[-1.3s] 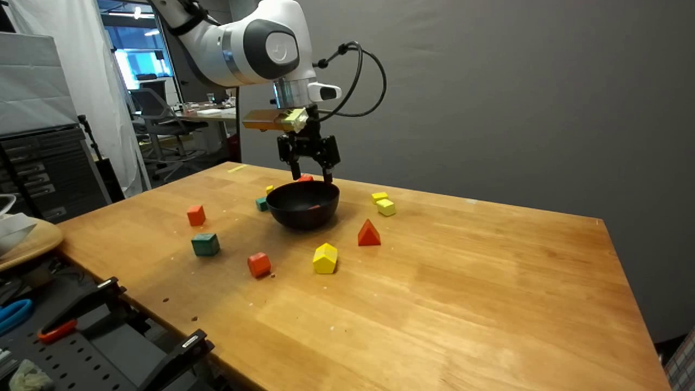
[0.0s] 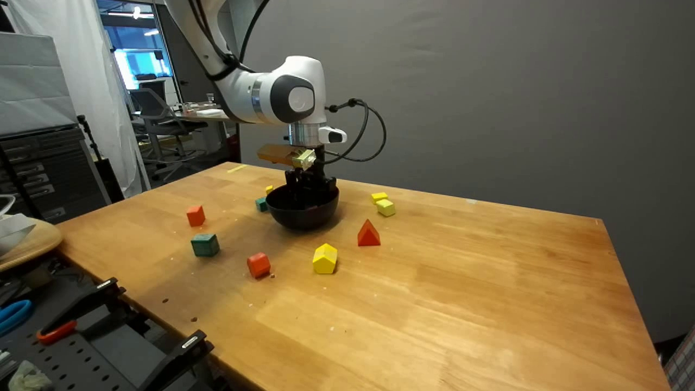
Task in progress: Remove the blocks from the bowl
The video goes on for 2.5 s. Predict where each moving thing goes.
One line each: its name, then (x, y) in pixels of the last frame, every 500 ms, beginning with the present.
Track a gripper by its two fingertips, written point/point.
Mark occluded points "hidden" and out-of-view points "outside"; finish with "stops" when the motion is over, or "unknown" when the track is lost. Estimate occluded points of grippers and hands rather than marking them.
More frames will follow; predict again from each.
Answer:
small red block: (313, 211) (312, 201) (316, 167) (324, 161) (334, 181) (340, 191)
gripper: (321, 217)/(302, 211) (318, 211)/(308, 209) (325, 160)/(315, 161) (335, 164)/(325, 165) (342, 179)/(332, 179) (350, 172)/(325, 173)

